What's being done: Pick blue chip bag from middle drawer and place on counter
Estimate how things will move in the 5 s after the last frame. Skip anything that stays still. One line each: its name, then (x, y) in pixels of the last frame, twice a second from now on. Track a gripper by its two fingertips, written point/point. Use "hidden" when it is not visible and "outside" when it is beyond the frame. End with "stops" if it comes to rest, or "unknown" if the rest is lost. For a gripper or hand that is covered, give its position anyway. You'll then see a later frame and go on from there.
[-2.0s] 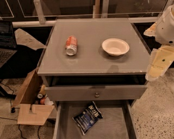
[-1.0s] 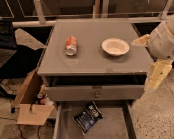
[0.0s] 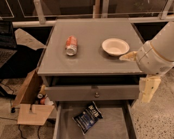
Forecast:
robot gripper: (119, 58)/(143, 103) (112, 75)/(130, 121) (109, 84)/(124, 130) (108, 89)/(120, 135) (108, 94)/(116, 138) (102, 99)/(109, 138) (97, 105)/(101, 138) (96, 106)/(99, 138) (97, 107)/(98, 138) (91, 108)/(94, 138) (89, 109)/(91, 138)

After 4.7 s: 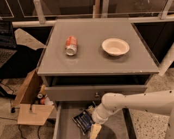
blue chip bag: (88, 118) (88, 118) (88, 118) (88, 118) (88, 118) (87, 118) (86, 120) (83, 122) stops
robot gripper: (89, 109)/(92, 138) (90, 110)/(91, 138) (90, 110)/(91, 138) (91, 109)/(90, 138) (92, 109)/(89, 137) (92, 110)/(89, 135) (91, 110)/(88, 133) (89, 113)/(88, 129) (89, 115)/(88, 128) (89, 116)/(88, 126) (90, 115)/(89, 124)

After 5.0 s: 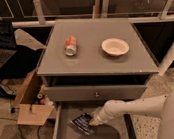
blue chip bag: (84, 122) (84, 116) (84, 111) (83, 107) (80, 105) (77, 101) (71, 93) (67, 85) (68, 81) (69, 76) (72, 72)
robot gripper: (90, 115)/(89, 124) (91, 109)/(89, 118) (92, 104)/(90, 113) (92, 99)/(90, 109) (89, 97)/(88, 107) (85, 93)/(85, 104) (80, 85)/(80, 96) (76, 77)/(77, 90) (77, 73)/(78, 86) (77, 69)/(78, 82) (80, 64)/(81, 76)

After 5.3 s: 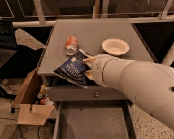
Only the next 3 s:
blue chip bag: (75, 68) (84, 59) (86, 51) (84, 48) (82, 47) (83, 48) (85, 53)
robot gripper: (83, 60)/(84, 73) (91, 51)/(92, 63) (93, 44)/(94, 55) (92, 41)/(92, 51) (90, 40)/(90, 50) (89, 39)/(90, 51) (88, 36)/(89, 56)

